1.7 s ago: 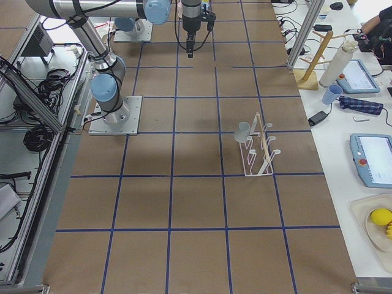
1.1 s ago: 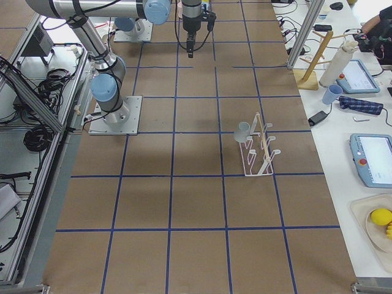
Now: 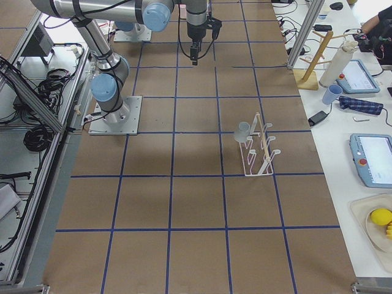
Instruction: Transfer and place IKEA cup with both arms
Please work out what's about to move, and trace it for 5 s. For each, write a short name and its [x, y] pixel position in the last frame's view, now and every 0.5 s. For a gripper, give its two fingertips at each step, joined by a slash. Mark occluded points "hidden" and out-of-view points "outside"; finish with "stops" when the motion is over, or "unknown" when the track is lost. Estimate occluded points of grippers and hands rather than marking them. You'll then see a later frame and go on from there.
robot's right gripper: [199, 52]/[195, 64] [207, 66]/[206, 80] [218, 86]/[220, 100] [227, 100]/[231, 115] [234, 109]/[239, 124] [240, 114]/[246, 128] [241, 118]/[248, 133] [242, 121]/[249, 135] [242, 122]/[248, 136] stops

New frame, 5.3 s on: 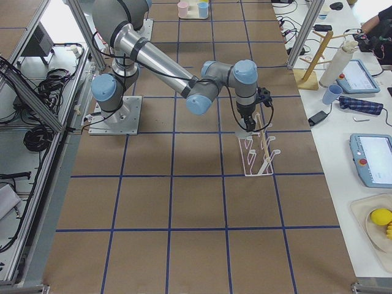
pale grey IKEA cup: [243, 128] [237, 110] [232, 92] [221, 56] hidden hidden hidden hidden hidden hidden hidden
robot's left gripper: outside outside outside outside outside [204, 2]/outside [207, 4]/outside [208, 5]/outside [206, 8]/outside [204, 8]/outside [207, 6]/outside
robot's right gripper: [244, 121]/[249, 131] [241, 109]/[245, 119] [232, 84]/[236, 94] [224, 48]/[225, 58] [216, 16]/[214, 28] outside/[214, 6] outside/[213, 2] stops

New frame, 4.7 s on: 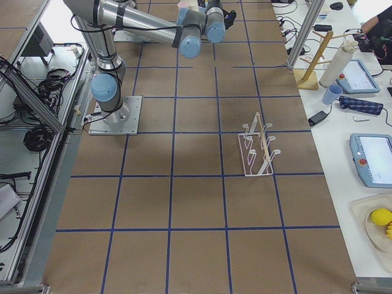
robot's left gripper: [205, 7]/outside [208, 5]/outside [209, 3]/outside [210, 0]/outside outside outside outside [203, 5]/[203, 5] [199, 4]/[200, 4] outside outside
robot's right gripper: outside/[210, 2] outside/[210, 2] outside/[210, 2] outside/[210, 2] outside/[210, 2] outside/[211, 6] outside/[217, 9] [233, 17]/[221, 32] [219, 35]/[207, 50] [202, 45]/[194, 57] [197, 45]/[192, 57]

